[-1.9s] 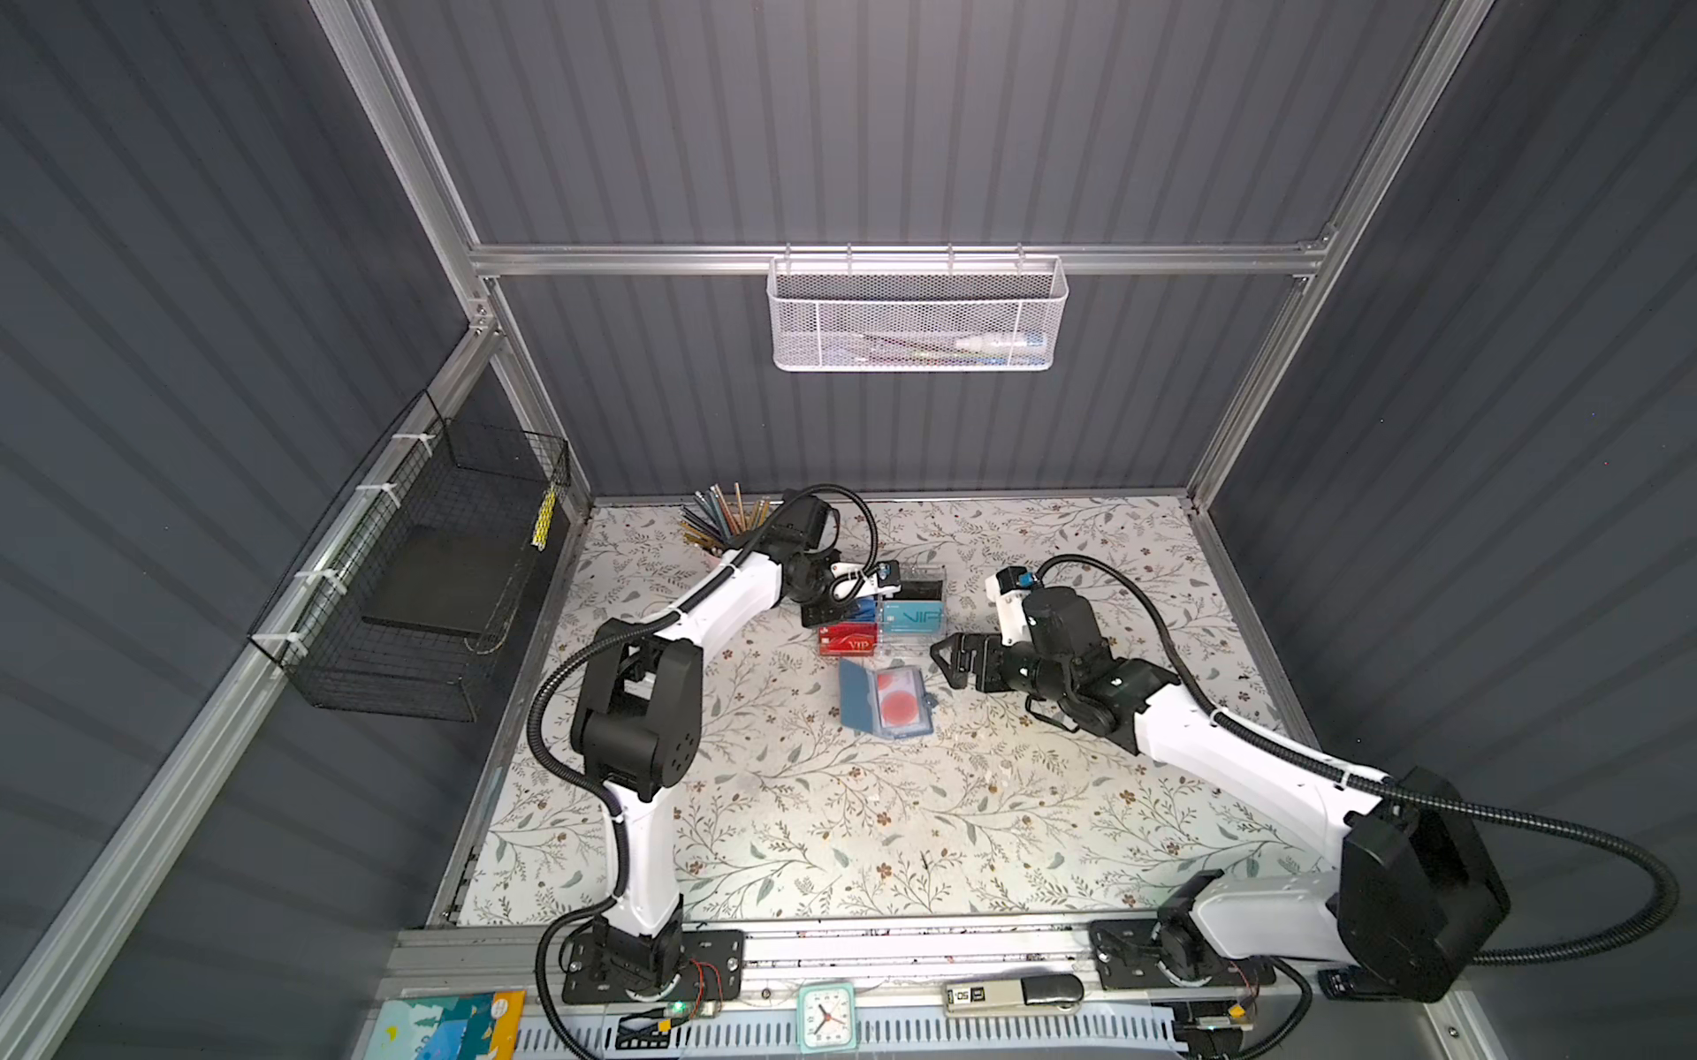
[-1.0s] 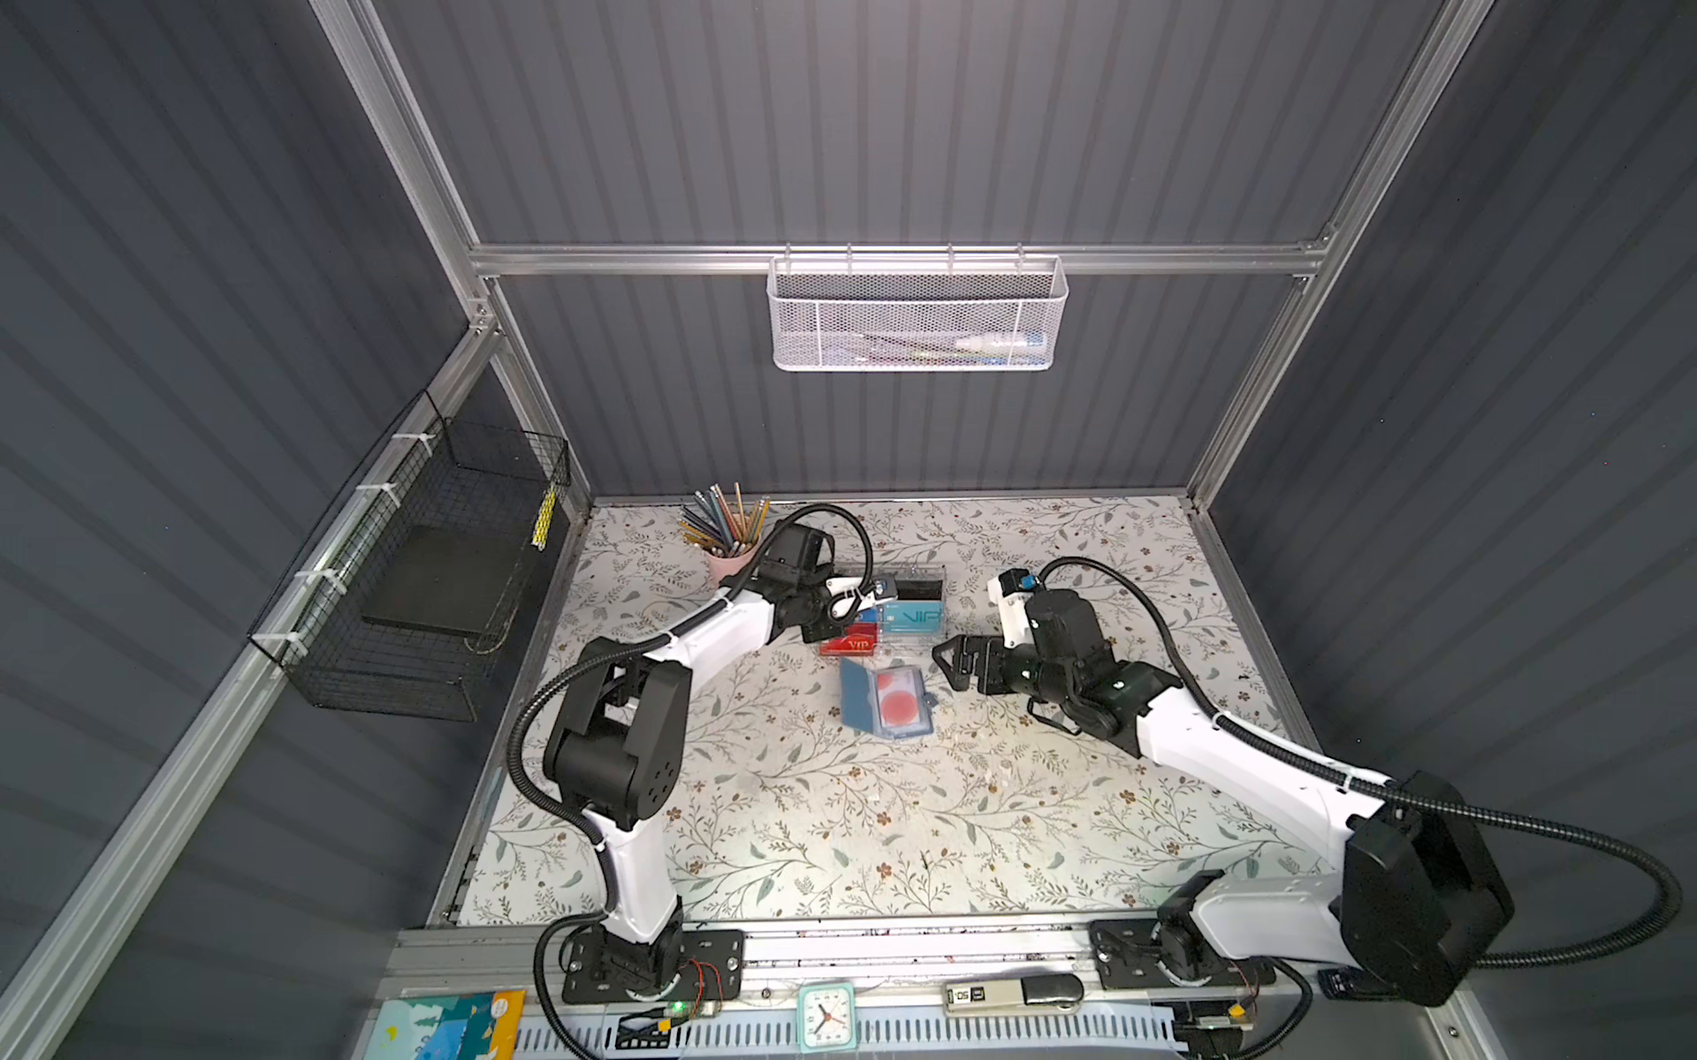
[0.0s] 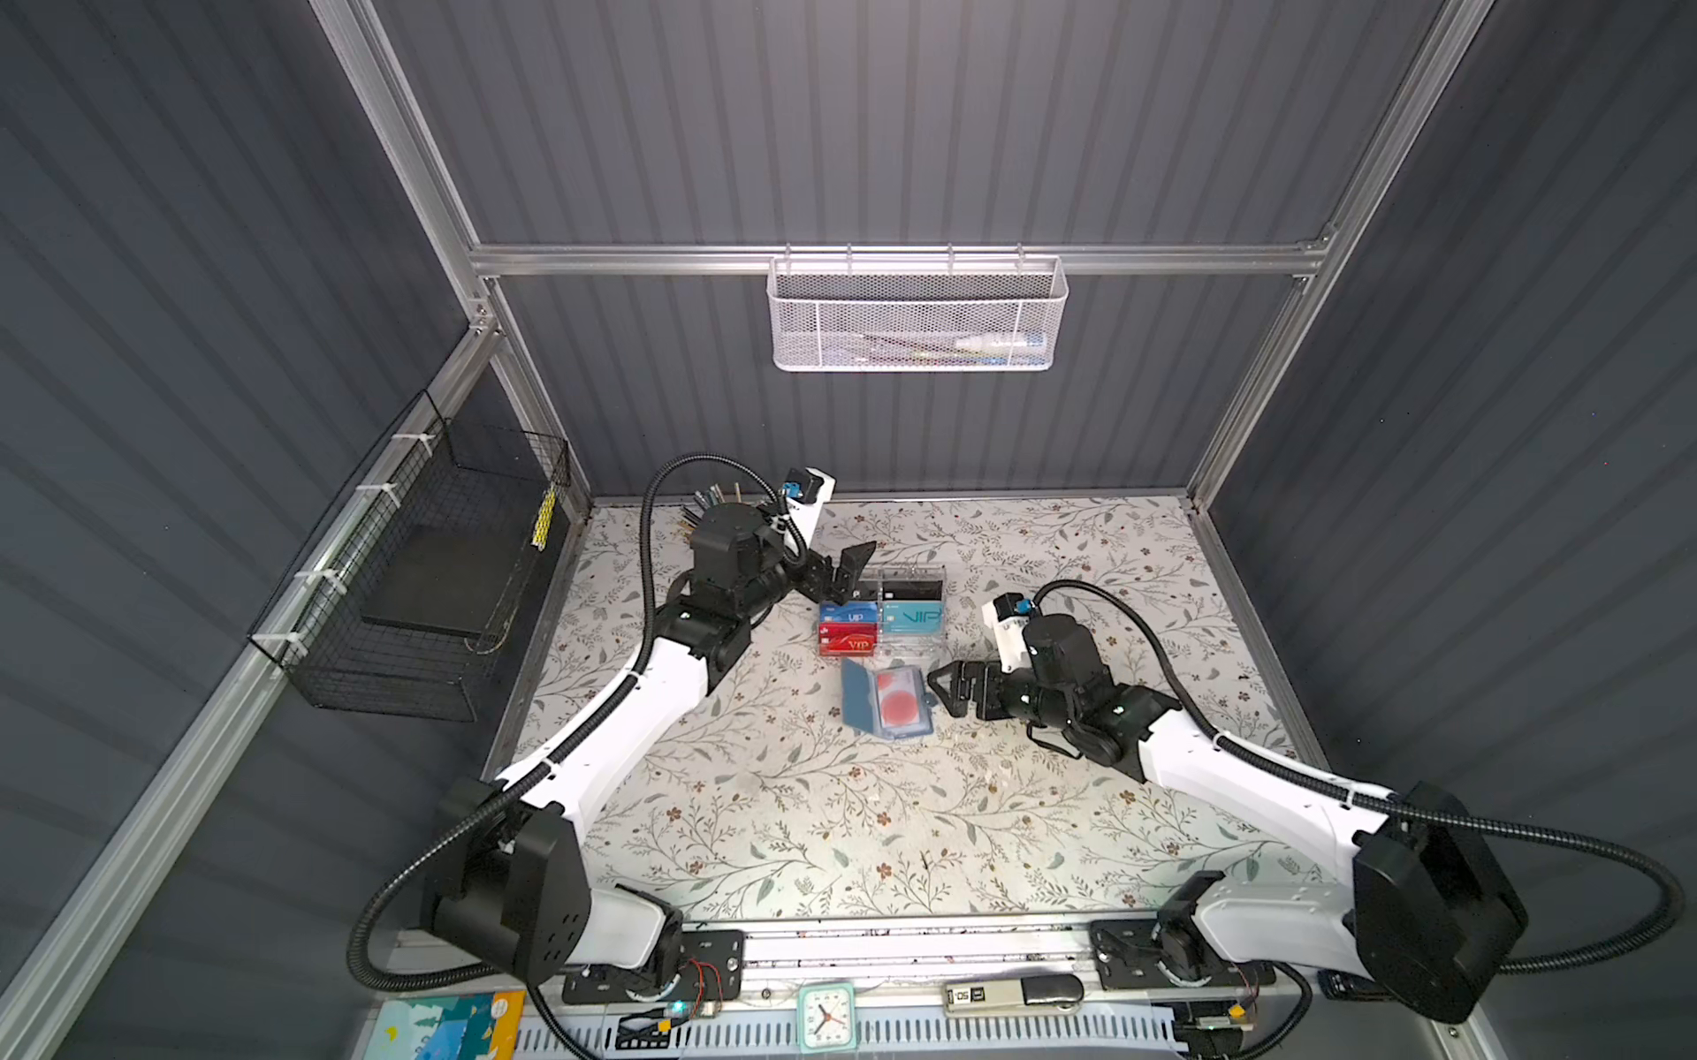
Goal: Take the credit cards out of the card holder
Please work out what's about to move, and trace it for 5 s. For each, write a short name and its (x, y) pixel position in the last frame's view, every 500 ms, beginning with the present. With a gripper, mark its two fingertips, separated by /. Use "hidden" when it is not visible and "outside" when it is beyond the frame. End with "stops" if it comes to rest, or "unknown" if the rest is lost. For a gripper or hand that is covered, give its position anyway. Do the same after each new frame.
robot's left gripper: (816, 511)/(874, 545) (866, 626)/(920, 629) (863, 674)/(913, 659) (854, 687)/(903, 669) (844, 696)/(891, 675) stops
robot's right gripper: (930, 677)/(982, 675) (917, 724)/(964, 717) (896, 731)/(941, 721) (883, 721)/(927, 710) (875, 725)/(920, 713) (868, 729)/(913, 713) stops

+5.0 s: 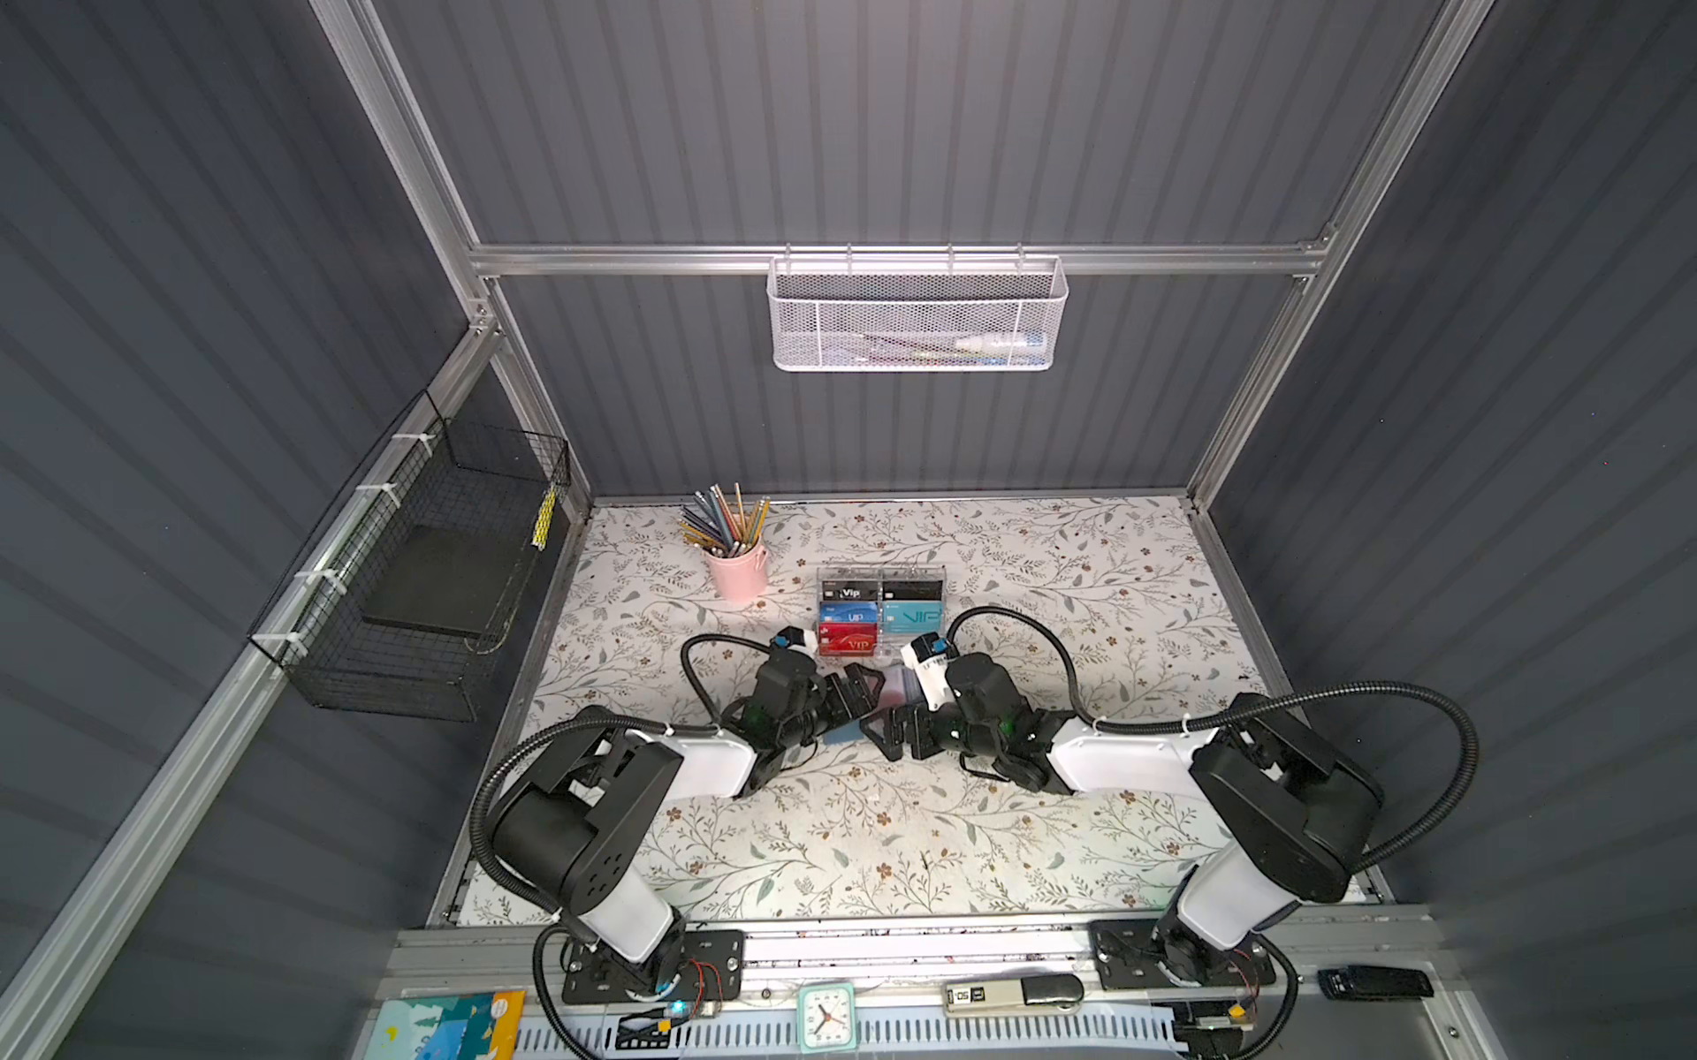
robot's right gripper: (860, 726)/(907, 710) (856, 725)/(900, 711) (850, 726)/(893, 713) (842, 726)/(883, 712) (835, 728)/(873, 714) (829, 734)/(868, 721) (837, 727)/(876, 713) (839, 734)/(881, 724) stops

